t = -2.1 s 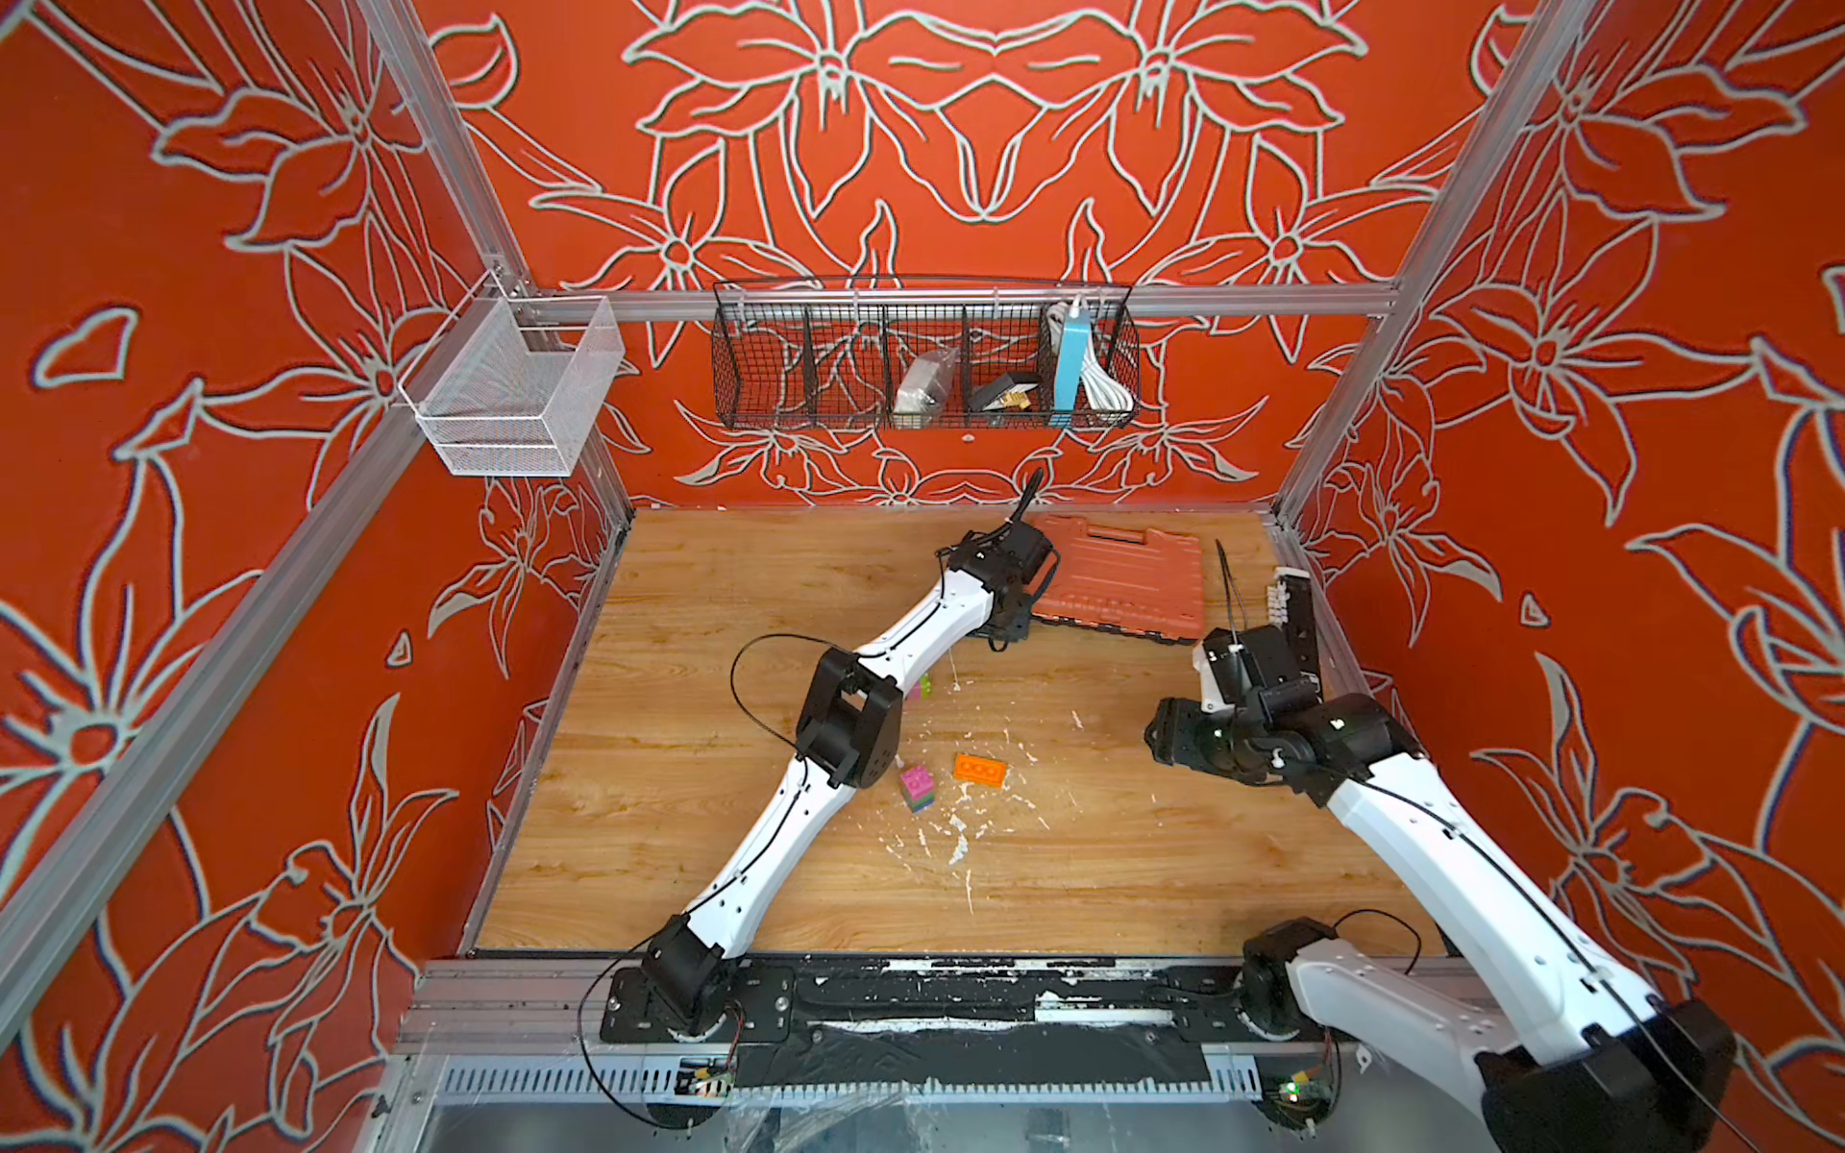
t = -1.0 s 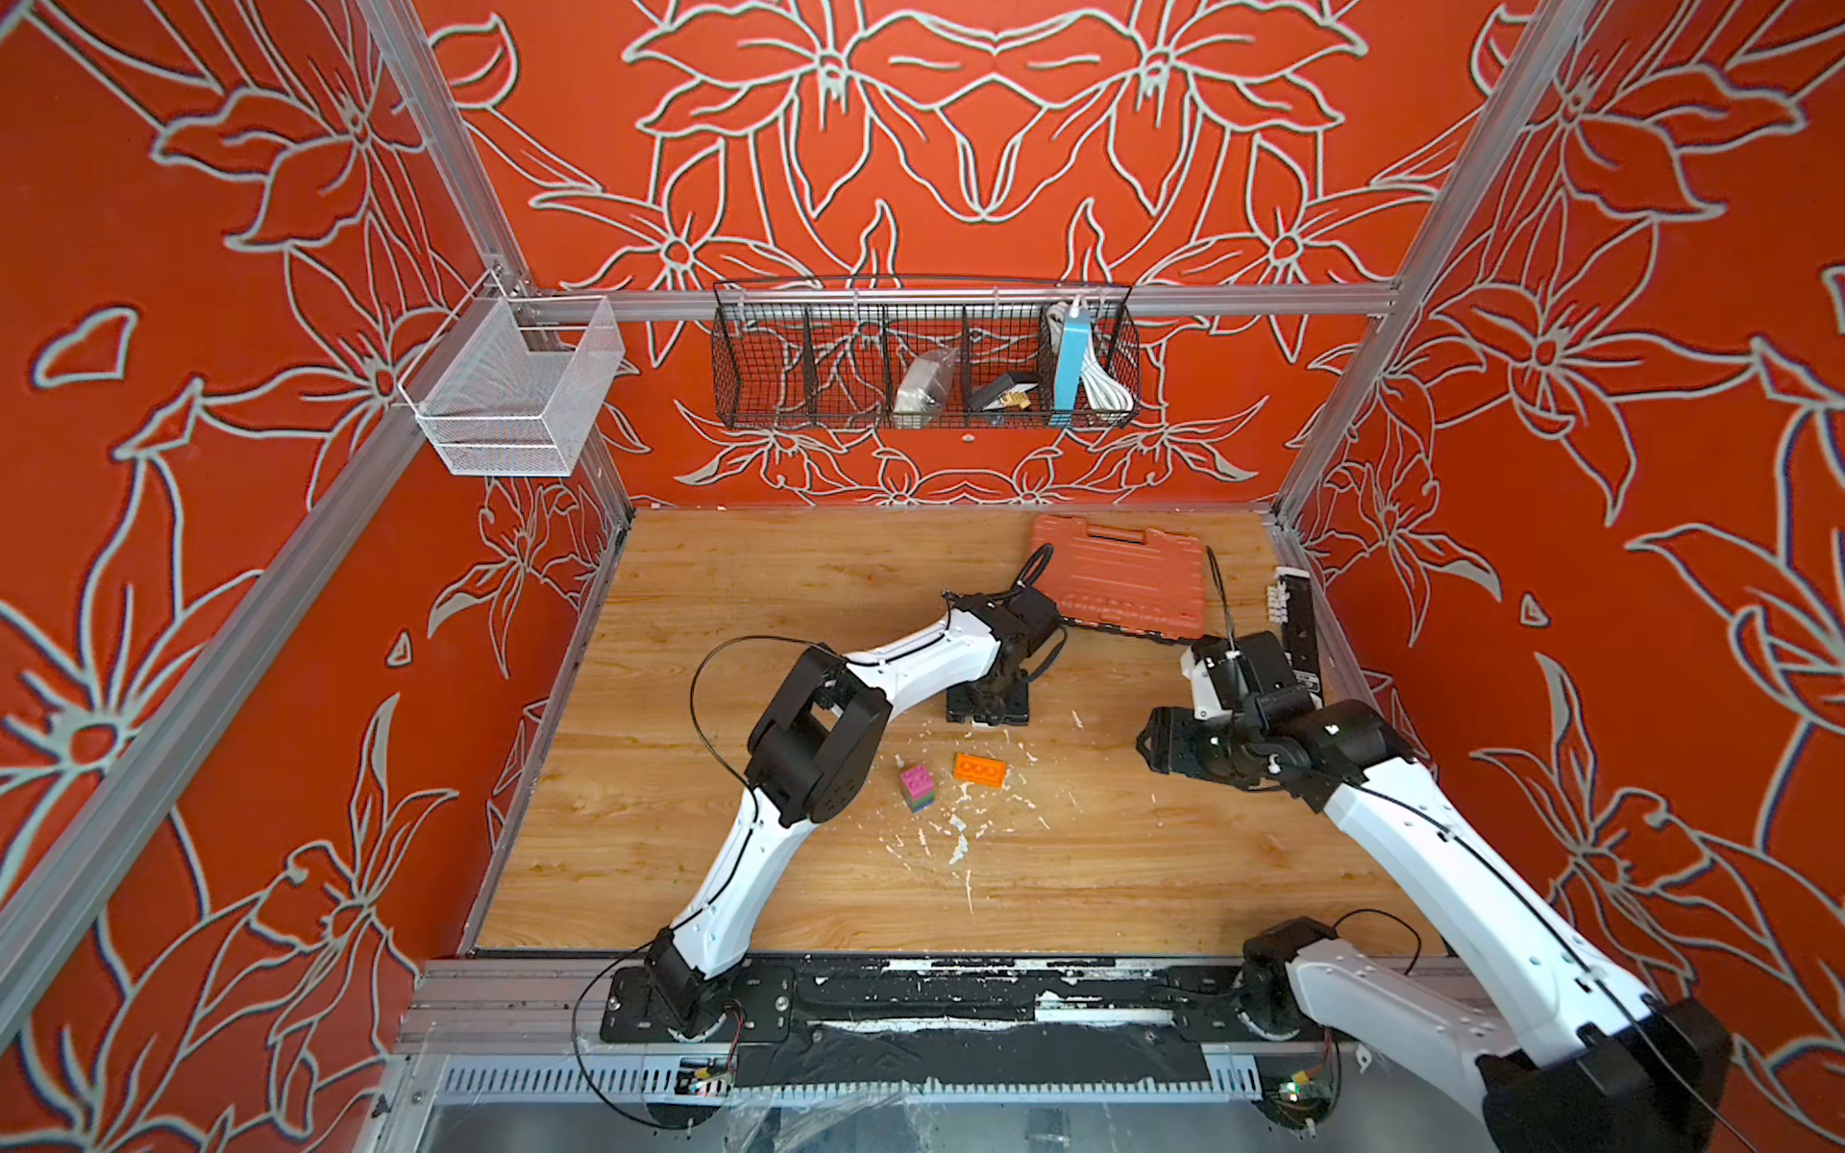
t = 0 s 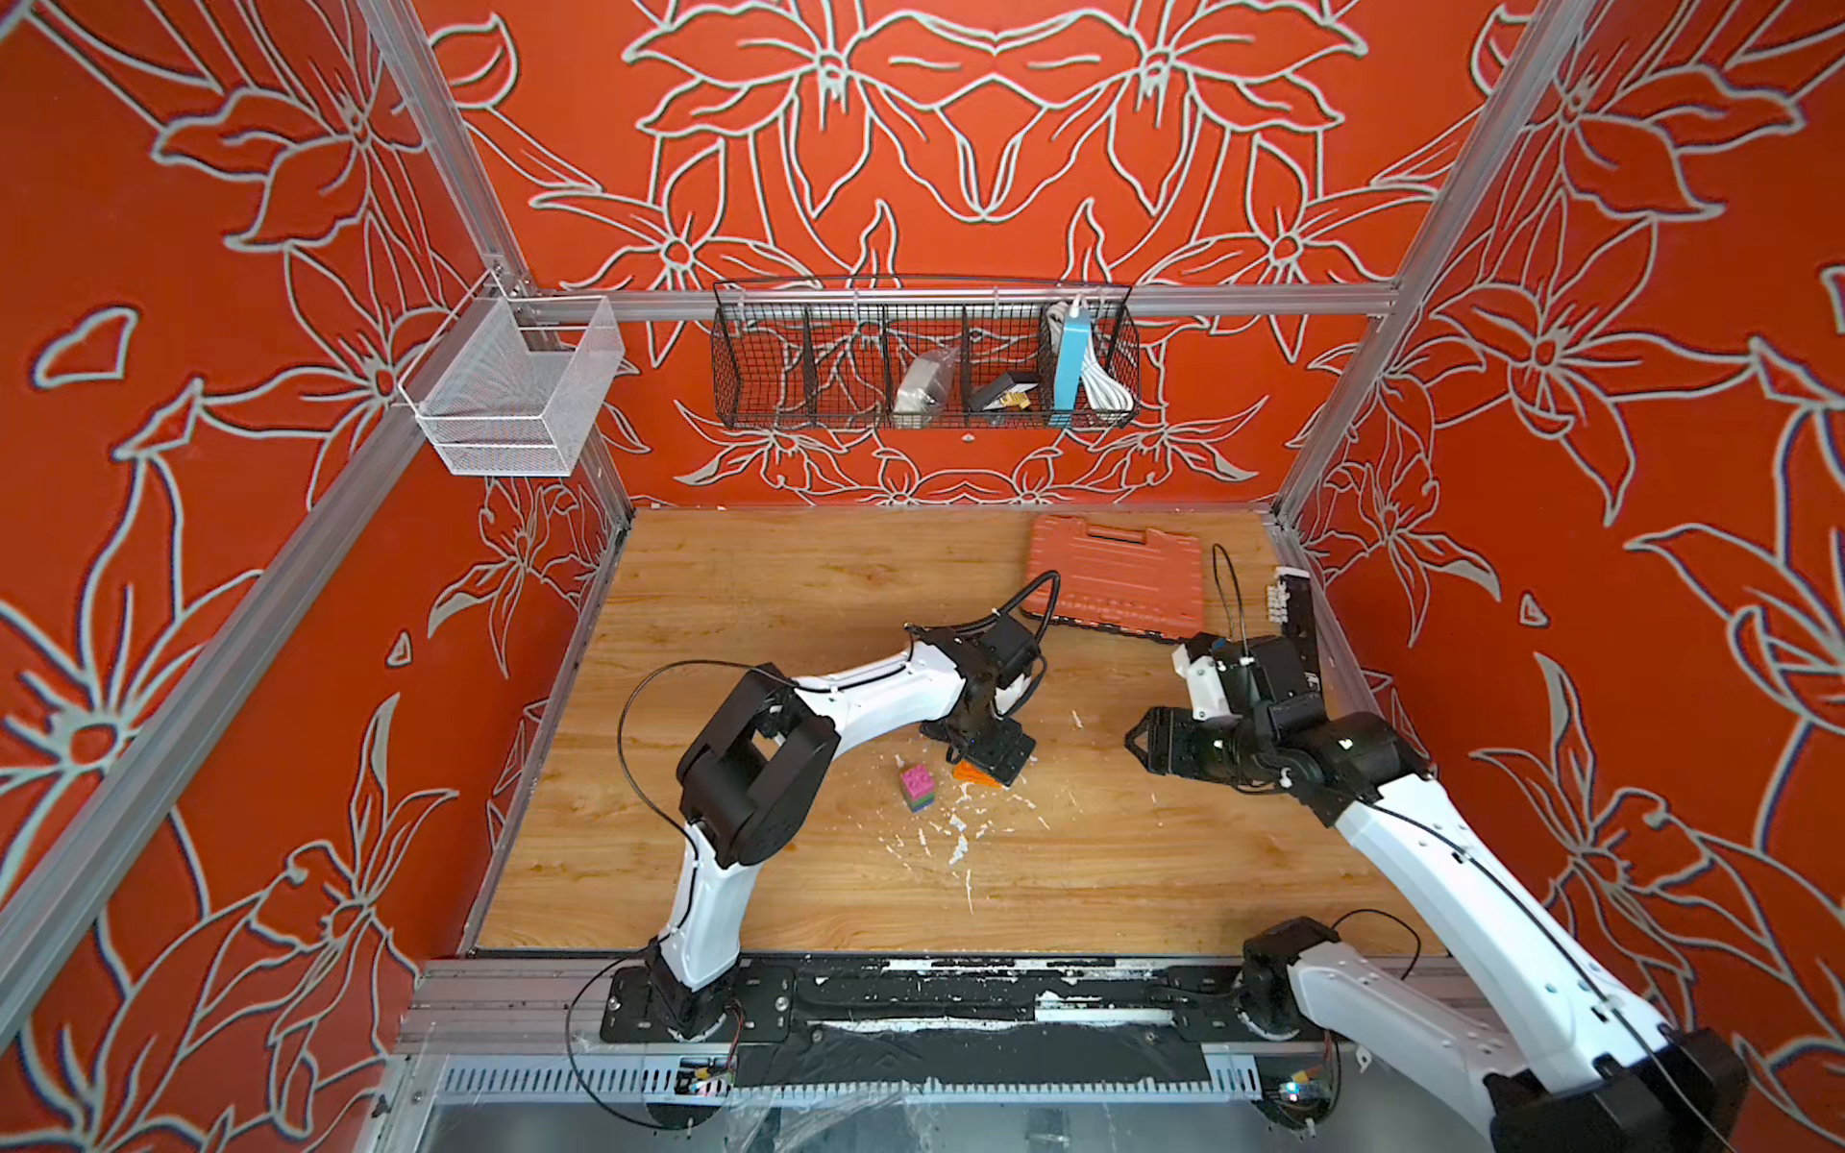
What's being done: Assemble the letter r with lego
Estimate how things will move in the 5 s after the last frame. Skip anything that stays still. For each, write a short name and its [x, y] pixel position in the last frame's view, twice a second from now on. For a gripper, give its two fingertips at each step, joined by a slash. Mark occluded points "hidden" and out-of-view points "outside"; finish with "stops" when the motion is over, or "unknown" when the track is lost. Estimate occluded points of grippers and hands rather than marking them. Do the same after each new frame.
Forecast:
orange lego brick: [980, 770] [980, 770] [974, 778] hidden hidden hidden [1000, 654] stops
robot's left gripper: [960, 741]/[1016, 775] [976, 746]/[1027, 781] [965, 768]/[1004, 795] [967, 784]/[995, 806] [970, 790]/[987, 805] [1000, 711]/[1020, 721] [998, 680]/[1011, 691] stops
robot's right gripper: [1128, 740]/[1172, 747] [1128, 740]/[1172, 747] [1127, 745]/[1169, 751] [1124, 750]/[1166, 756] [1125, 746]/[1166, 753] [1095, 691]/[1134, 697] [1048, 656]/[1052, 624] [1024, 659]/[1013, 629] [1027, 667]/[1009, 635] [1017, 666]/[1005, 645] [1010, 659]/[1003, 646]

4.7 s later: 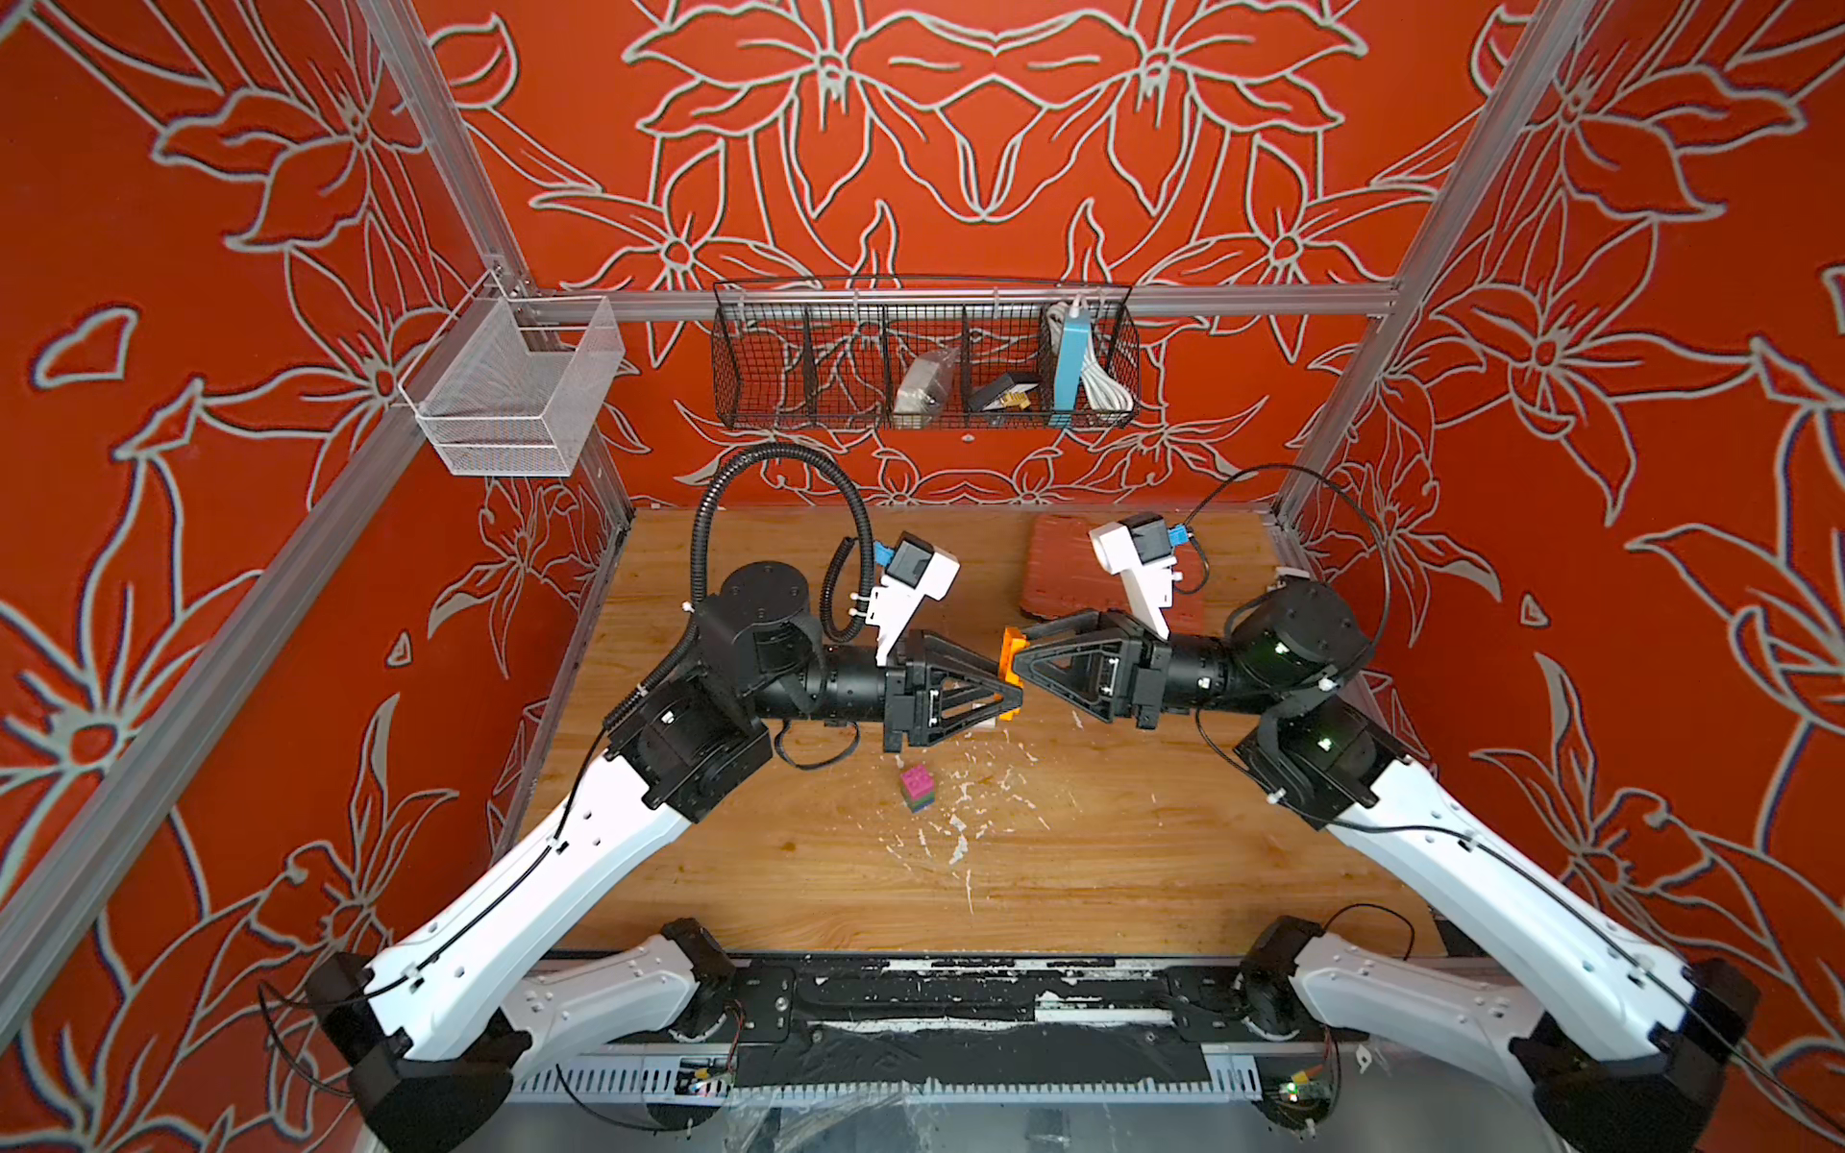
orange lego brick: [1012, 654] [1012, 654] [1049, 657] hidden [1029, 721] [1021, 715] stops
robot's left gripper: [1012, 682]/[1018, 697] [1012, 680]/[1018, 695] [928, 674]/[985, 696] [861, 706]/[924, 705] [826, 727]/[873, 697] [826, 733]/[868, 700] stops
robot's right gripper: [1012, 662]/[1003, 646] [1009, 658]/[1003, 645] [1033, 643]/[1052, 632] [1017, 701]/[1033, 685] [1006, 717]/[1012, 696] [1002, 719]/[1004, 698] stops

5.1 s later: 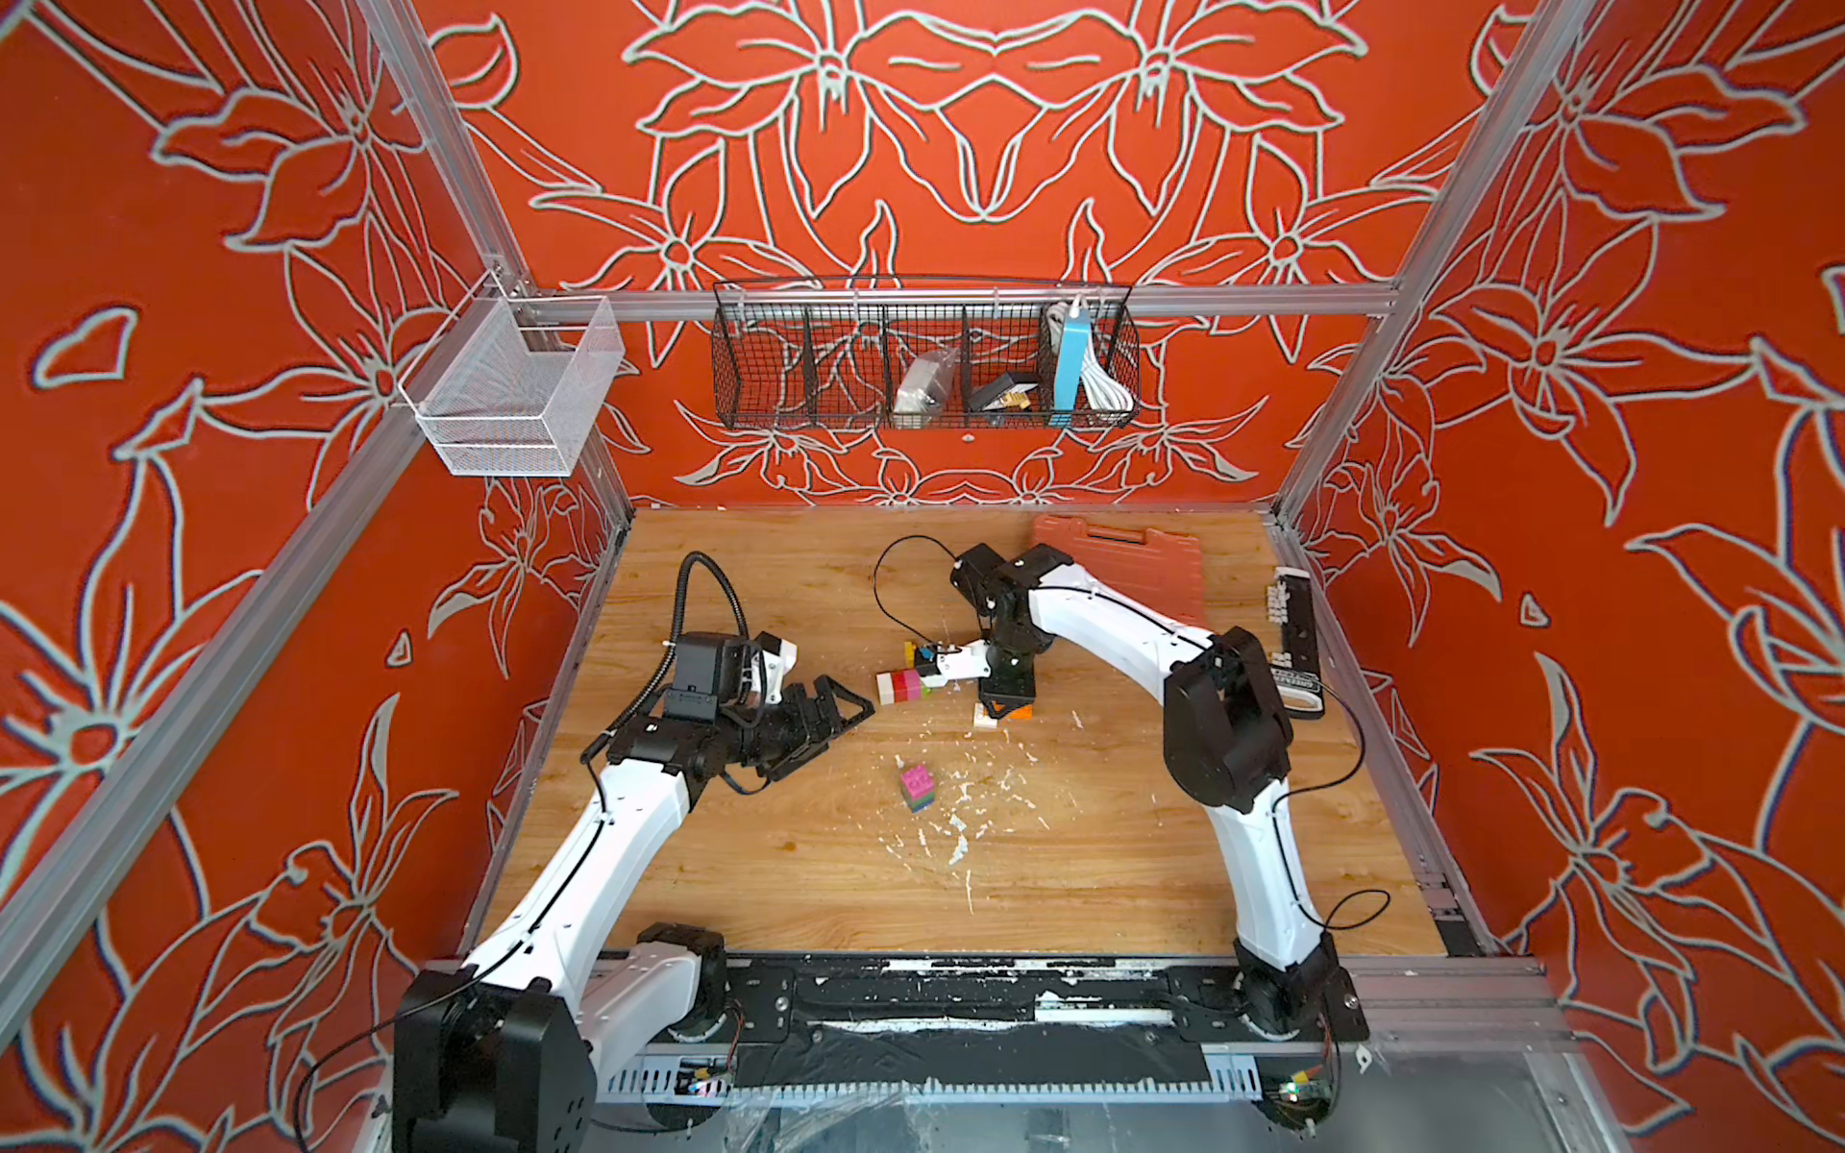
orange lego brick: [1012, 712] [1015, 721] [1015, 721] [1015, 719] [1015, 718] hidden hidden [1015, 758] [1029, 753] stops
robot's left gripper: [829, 743]/[871, 709] [828, 745]/[871, 712] [828, 743]/[871, 710] [827, 742]/[871, 710] [824, 741]/[867, 711] [823, 744]/[867, 714] [823, 745]/[867, 714] [816, 748]/[860, 717] [812, 757]/[861, 731] [839, 781]/[885, 756] [828, 764]/[870, 736]
robot's right gripper: [994, 716]/[993, 696] [996, 725]/[996, 706] [995, 726]/[995, 707] [996, 725]/[997, 706] [997, 724]/[998, 706] [996, 723]/[997, 703] [992, 730]/[992, 709] [987, 753]/[990, 734] [1010, 734]/[1025, 719] [1020, 737]/[1036, 722] [1019, 745]/[1036, 733]

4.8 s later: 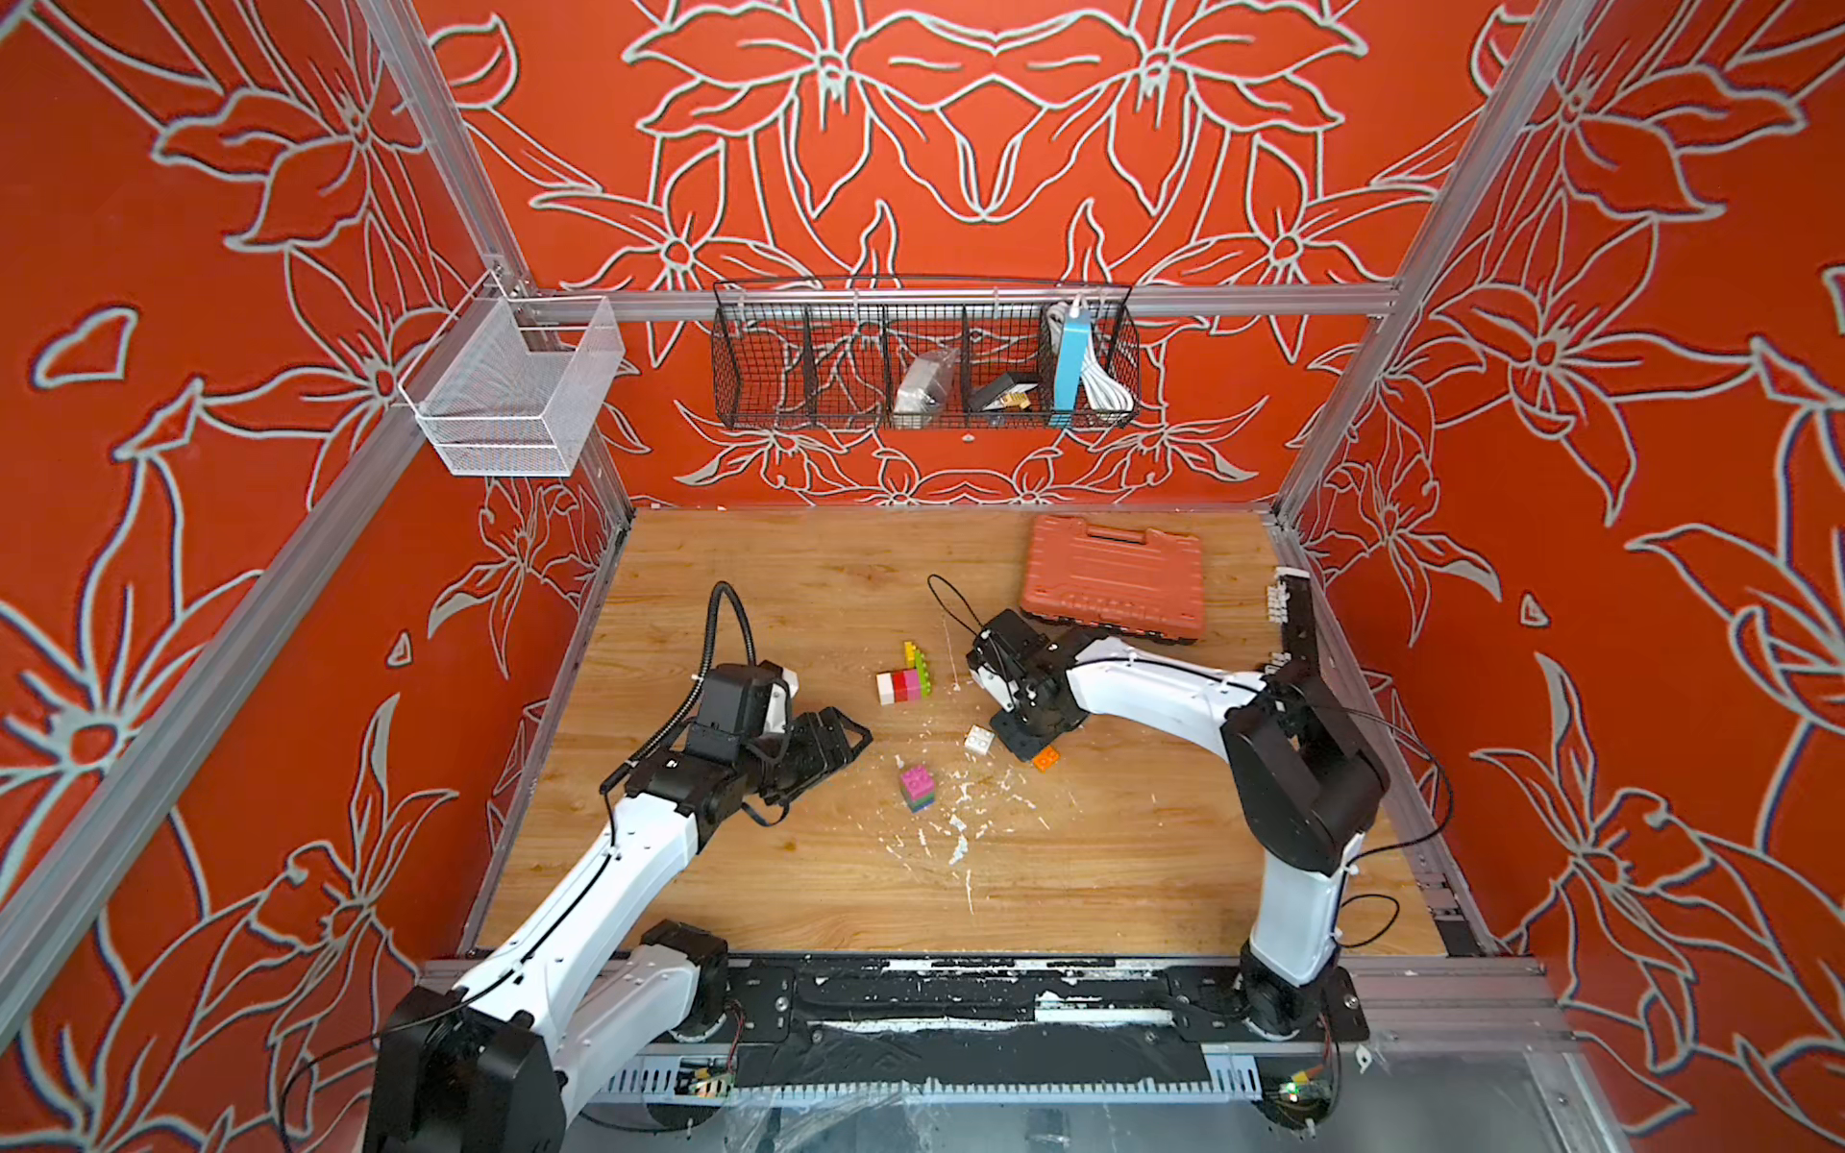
orange lego brick: [1038, 749] hidden hidden [1018, 752] [1018, 752] [1018, 752] [1018, 752] [1017, 755] [1013, 767] [1007, 772] [998, 773]
robot's left gripper: [828, 765]/[870, 737] [828, 764]/[869, 736] [836, 748]/[862, 711] [831, 738]/[846, 697] [831, 737]/[845, 697] [831, 737]/[845, 697] [831, 741]/[846, 700] [830, 744]/[847, 703] [843, 751]/[865, 712] [821, 746]/[853, 707] [831, 781]/[882, 756]
robot's right gripper: [1018, 742]/[1034, 728] [1012, 743]/[1030, 732] [1011, 748]/[1025, 732] [991, 749]/[1001, 731] [983, 749]/[993, 731] [986, 749]/[994, 731] [989, 749]/[996, 730] [990, 757]/[1000, 739] [987, 776]/[998, 758] [984, 772]/[997, 756] [980, 764]/[1016, 728]

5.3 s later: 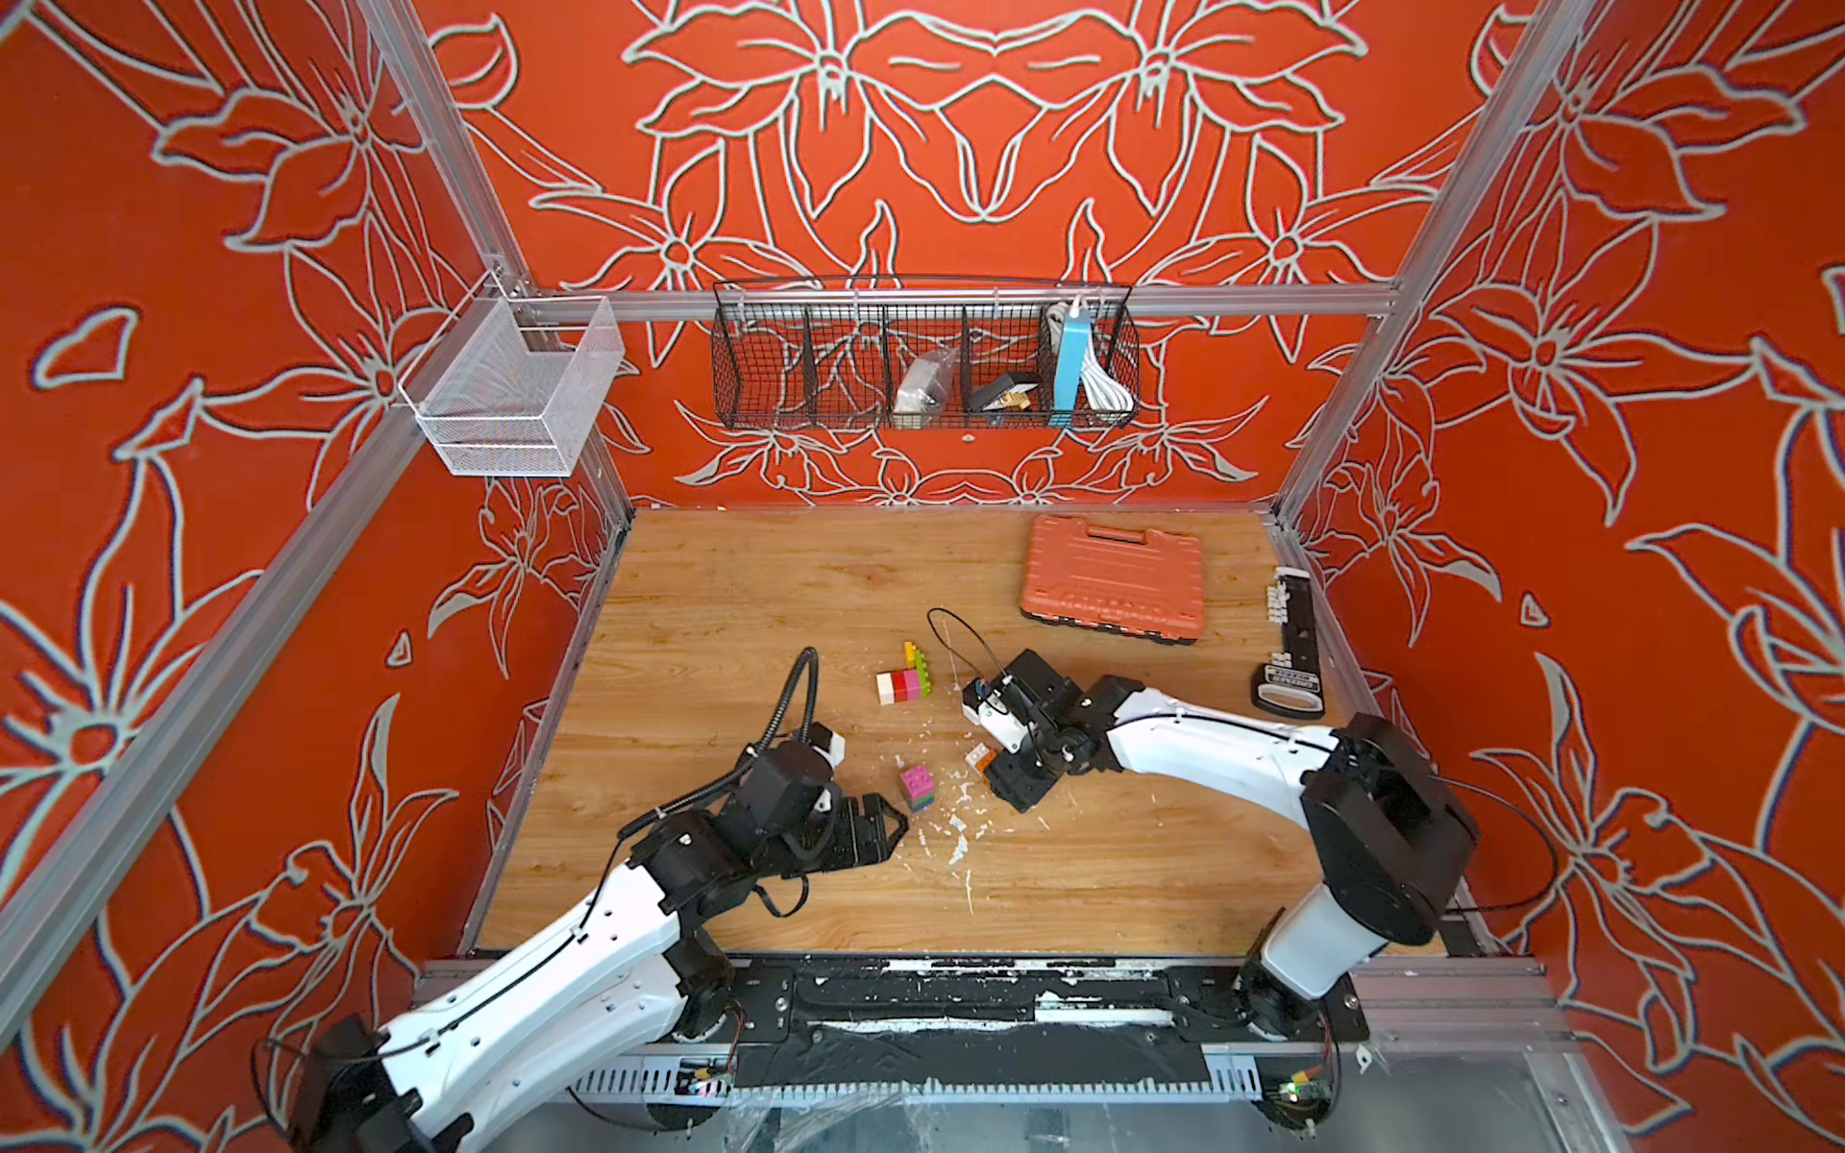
orange lego brick: [995, 770] [995, 770] [995, 770] [992, 738] [962, 726] hidden hidden hidden hidden hidden hidden
small white lego brick: [977, 755] [977, 755] [977, 755] [977, 721] [948, 709] hidden hidden hidden hidden hidden hidden
robot's left gripper: [849, 834]/[905, 823] [852, 833]/[909, 820] [852, 832]/[909, 819] [846, 821]/[898, 803] [846, 804]/[881, 771] [835, 794]/[858, 755] stops
robot's right gripper: [994, 791]/[1025, 758] [994, 795]/[1017, 771] [996, 795]/[1013, 776] [999, 774]/[1016, 760] [963, 741]/[983, 732] [914, 779]/[935, 769] [909, 784]/[931, 775] stops

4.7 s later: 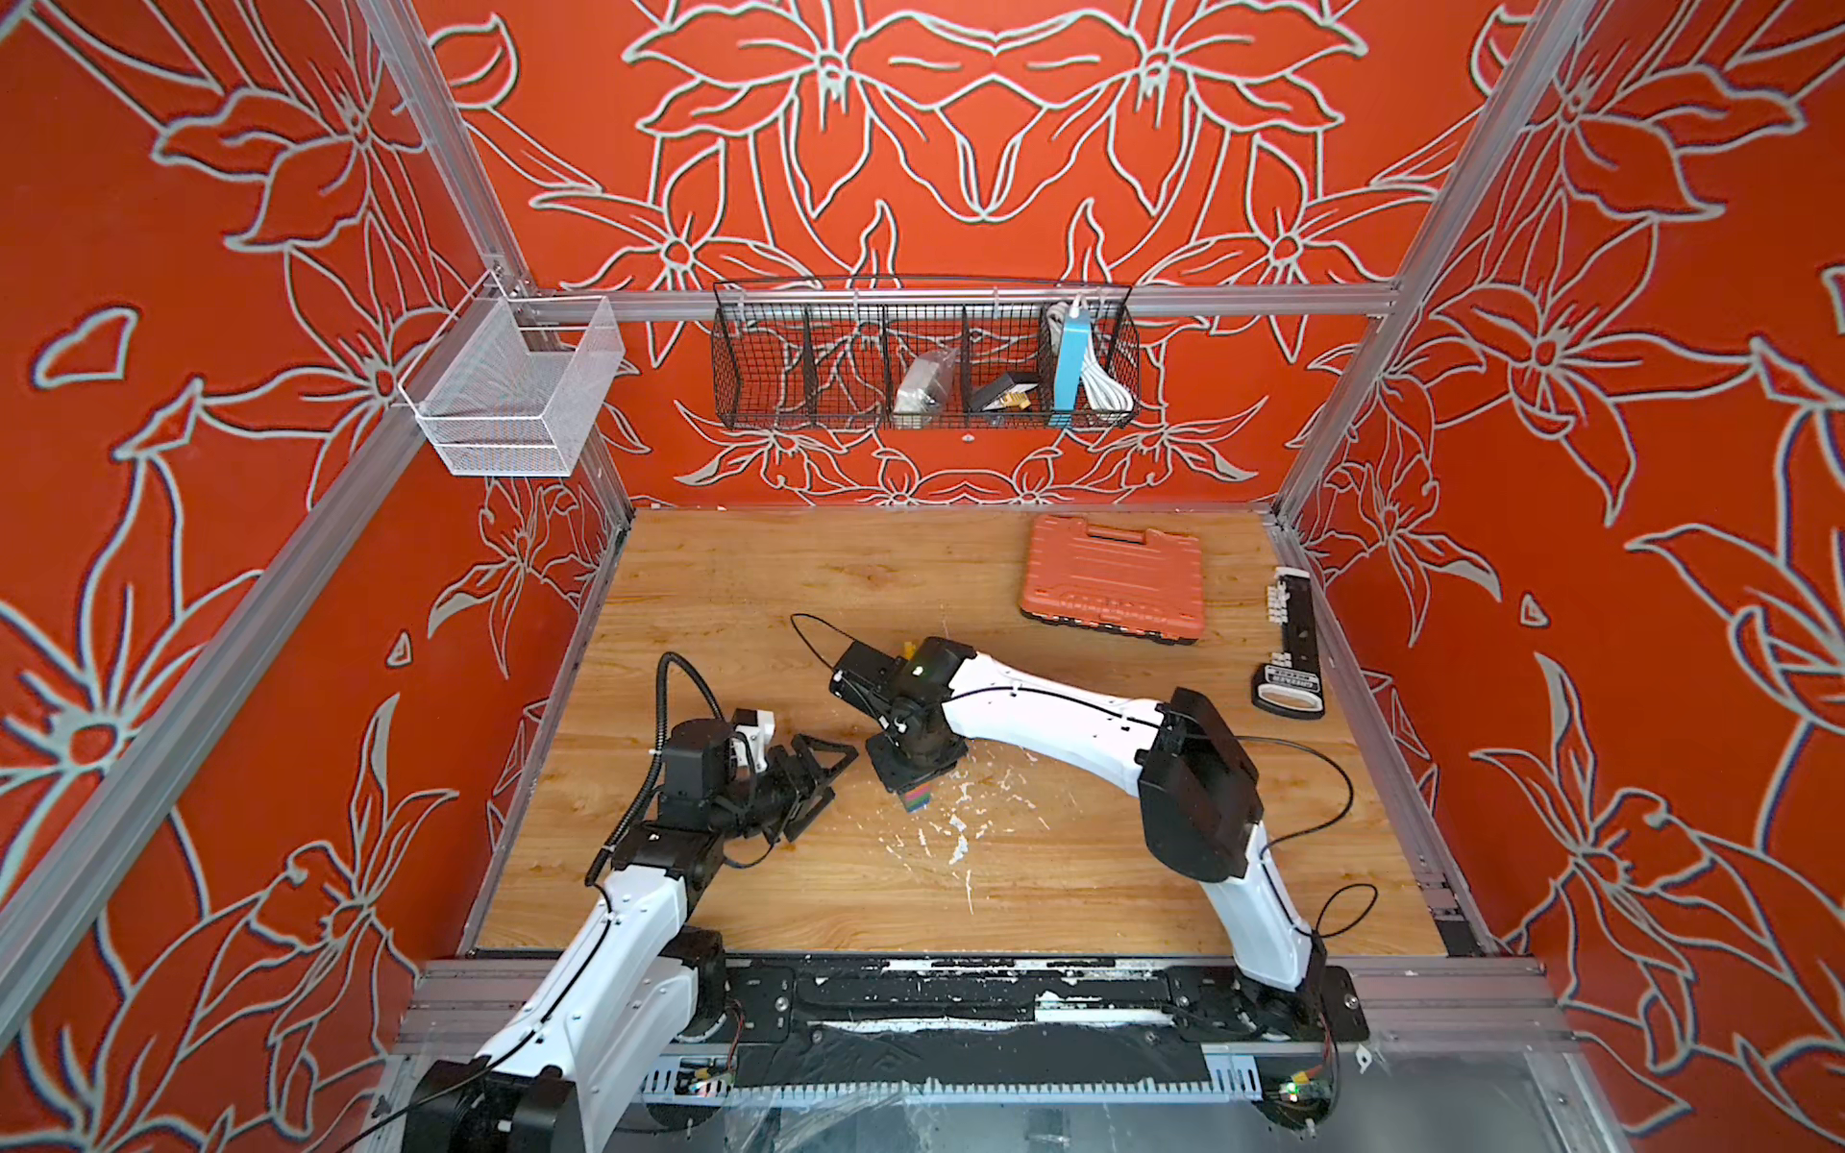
orange lego brick: hidden hidden hidden [957, 666] [971, 696] [935, 727] [937, 731] stops
small white lego brick: hidden hidden hidden [944, 641] [962, 676] [923, 704] [926, 710] stops
pink, green and blue lego stack: [917, 784] [923, 749] [929, 714] [940, 691] [953, 719] [914, 750] stops
robot's left gripper: [833, 792]/[855, 754] [832, 794]/[854, 756] [820, 793]/[848, 753] [783, 717]/[841, 683] [829, 735]/[896, 716] [831, 755]/[896, 735] [828, 768]/[893, 748] [805, 747]/[872, 732] [747, 670]/[825, 678] [719, 682]/[793, 682] [731, 696]/[800, 698]
robot's right gripper: [899, 784]/[921, 774] [903, 789]/[924, 778] [907, 791]/[928, 779] [969, 664]/[987, 662] [973, 711]/[986, 716] [927, 738]/[939, 743] [929, 744]/[948, 752] [969, 727]/[1006, 729] [1078, 656]/[1152, 646] [1169, 660]/[1246, 659] [1171, 682]/[1243, 680]

